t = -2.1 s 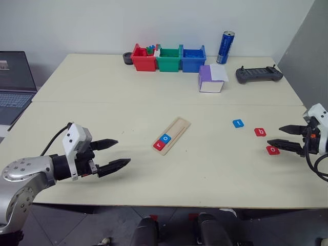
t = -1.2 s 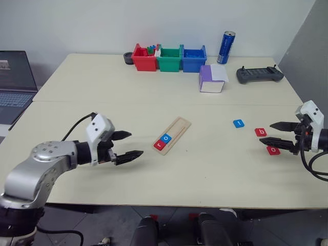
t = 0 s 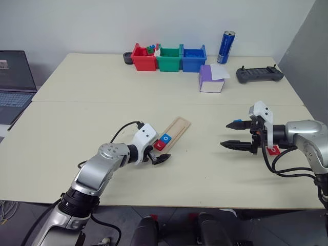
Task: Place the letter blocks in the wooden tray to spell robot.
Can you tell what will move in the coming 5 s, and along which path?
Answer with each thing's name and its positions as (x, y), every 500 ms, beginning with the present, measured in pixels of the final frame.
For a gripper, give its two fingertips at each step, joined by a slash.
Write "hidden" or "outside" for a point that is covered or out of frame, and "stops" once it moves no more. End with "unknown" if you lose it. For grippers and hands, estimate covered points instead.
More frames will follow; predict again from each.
wooden tray: (171, 136) (171, 136) (172, 136) (173, 136) (178, 141) (187, 160) (193, 159) (199, 159) (202, 159) stops
red letter r block: (159, 145) (160, 145) (160, 145) (160, 145) (163, 147) (166, 161) (172, 159) (178, 157) (182, 156) (183, 155) (185, 154)
blue letter o block: (166, 138) (166, 138) (166, 138) (167, 138) (171, 142) (177, 159) (184, 158) (190, 157) (193, 156) (194, 156) (196, 155)
left gripper: (156, 137)/(171, 155) (156, 138)/(171, 153) (156, 139)/(170, 151) (157, 140)/(170, 151) (159, 142)/(169, 156) (165, 154)/(169, 174) (172, 151)/(174, 171) (179, 149)/(180, 169) (182, 147)/(183, 167) (182, 145)/(183, 166) (183, 142)/(183, 164)
right gripper: (225, 126)/(220, 143) (226, 125)/(220, 143) (227, 124)/(221, 141) (227, 124)/(221, 141) (228, 125)/(223, 143) (236, 138)/(235, 159) (237, 144)/(236, 165) (238, 149)/(238, 172) (238, 151)/(238, 174) (238, 149)/(238, 172) (237, 147)/(237, 169)

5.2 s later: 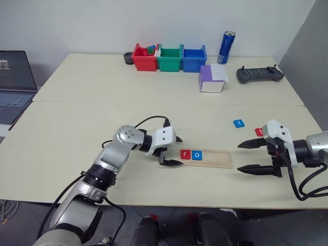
red letter b block: (260, 132) (260, 132) (260, 132) (260, 132) (260, 132) (260, 132) (260, 132) (260, 132) (260, 132) (258, 136) (255, 143)
left gripper: (183, 141)/(183, 163) (162, 126)/(168, 147) (132, 123)/(143, 143) (126, 123)/(136, 144) (129, 121)/(138, 142) (132, 121)/(140, 143) (135, 125)/(142, 146) (137, 132)/(143, 155) (136, 137)/(142, 161) (137, 138)/(142, 161) (139, 138)/(143, 160)
right gripper: (237, 147)/(237, 169) (239, 144)/(238, 165) (247, 137)/(244, 156) (251, 134)/(248, 153) (253, 132)/(249, 151) (266, 127)/(256, 142) (278, 127)/(262, 135) (274, 129)/(256, 134) (267, 130)/(251, 132) (263, 135)/(249, 137) (261, 142)/(248, 144)

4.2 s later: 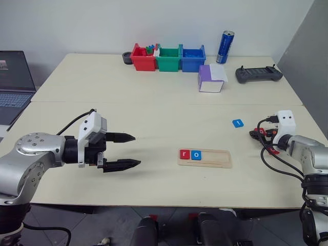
red letter b block: (260, 132) (257, 139) (254, 145) (250, 156) stops
left gripper: (136, 138)/(141, 161) (138, 138)/(142, 161) (140, 137)/(144, 160) (142, 137)/(146, 160) (142, 137)/(145, 159) (141, 138)/(144, 161) (140, 139)/(144, 162) (137, 147)/(140, 172) (138, 142)/(142, 168) (137, 141)/(142, 167) (137, 140)/(143, 166)
right gripper: (264, 131)/(249, 133) (262, 138)/(248, 140) (260, 145)/(247, 147) (256, 156)/(245, 158) (258, 154)/(244, 159) (260, 150)/(247, 161) (249, 148)/(249, 166) (246, 148)/(248, 167) stops

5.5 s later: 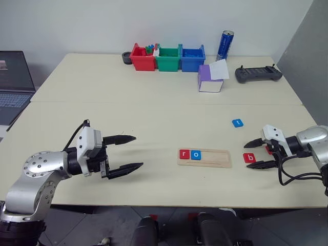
red letter b block: (249, 158) (249, 158) (249, 158) (248, 158) (236, 155) (216, 152) (208, 156) (207, 156) (206, 156) stops
left gripper: (136, 138)/(143, 163) (136, 140)/(143, 165) (136, 141)/(142, 165) (136, 141)/(142, 166) (134, 143)/(140, 168) (132, 149)/(137, 176) (130, 161)/(135, 189) (130, 154)/(135, 181) (131, 145)/(136, 170) stops
right gripper: (243, 147)/(246, 167) (245, 148)/(248, 167) (248, 150)/(250, 167) (247, 152)/(248, 165) (235, 150)/(236, 161) (216, 147)/(217, 158) (208, 151)/(209, 162) (207, 151)/(208, 162) (206, 150)/(206, 161) stops

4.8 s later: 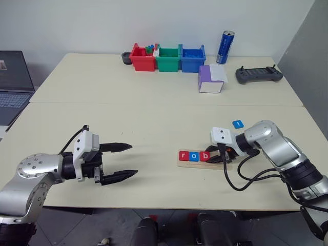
left gripper: (132, 147)/(138, 171) (132, 147)/(138, 170) (132, 145)/(137, 170) (132, 146)/(137, 170) (133, 144)/(138, 168) (133, 143)/(139, 166) (134, 141)/(139, 165) stops
right gripper: (205, 151)/(206, 161) (204, 151)/(205, 162) (204, 151)/(204, 162) (208, 144)/(210, 163) (235, 141)/(232, 158) (268, 139)/(257, 152) (295, 138)/(278, 148) (292, 137)/(276, 147) (291, 138)/(274, 147) (289, 139)/(273, 149) (282, 146)/(266, 154)

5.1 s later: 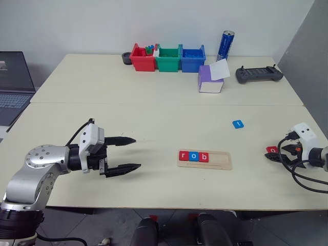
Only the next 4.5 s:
red letter o block: (273, 150) (272, 150) (256, 148) (245, 147) (244, 150) (245, 153) (246, 155) (246, 155) (246, 155) (244, 153)
right gripper: (281, 148)/(264, 155) (278, 149)/(267, 153) (262, 147)/(252, 152) (250, 147)/(241, 151) (250, 150)/(240, 153) (251, 153)/(240, 156) (270, 145)/(250, 149) (250, 138)/(248, 158) (245, 146)/(249, 166) (243, 148)/(244, 158)

